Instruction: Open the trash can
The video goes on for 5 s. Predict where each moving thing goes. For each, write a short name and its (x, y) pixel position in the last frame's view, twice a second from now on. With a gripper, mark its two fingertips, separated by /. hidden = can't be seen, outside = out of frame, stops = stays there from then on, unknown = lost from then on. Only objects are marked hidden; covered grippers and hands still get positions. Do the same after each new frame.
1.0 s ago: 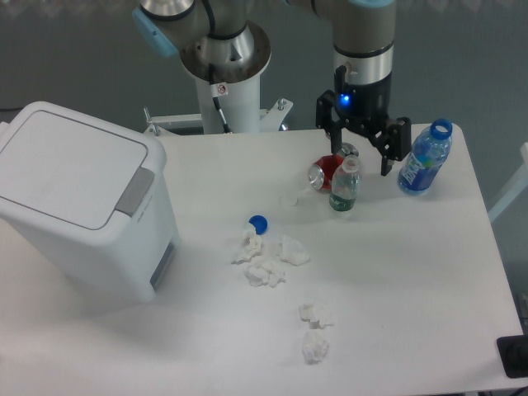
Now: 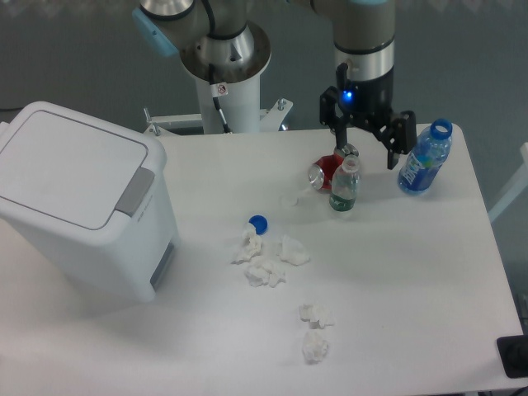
gripper: (390, 165)/(343, 147) (380, 145)/(329, 133) (359, 149)/(303, 144) (302, 176)/(245, 175) (264, 194)/(204, 189) (245, 205)/(184, 200) (217, 211)/(156, 202) (199, 213)/(138, 201) (200, 213)/(140, 201) stops

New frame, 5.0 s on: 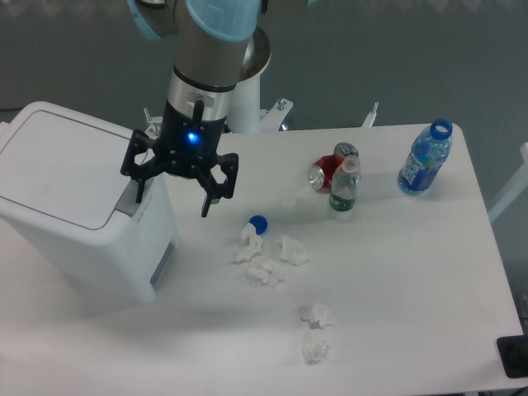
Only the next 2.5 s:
white trash can lid: (68, 168) (68, 168) (68, 168) (41, 142) (15, 116) (15, 117)
gripper: (202, 212)/(142, 200) (203, 212)/(143, 200) (203, 213)/(144, 200) (204, 214)/(145, 201) (208, 207)/(147, 193) (236, 201)/(174, 186)

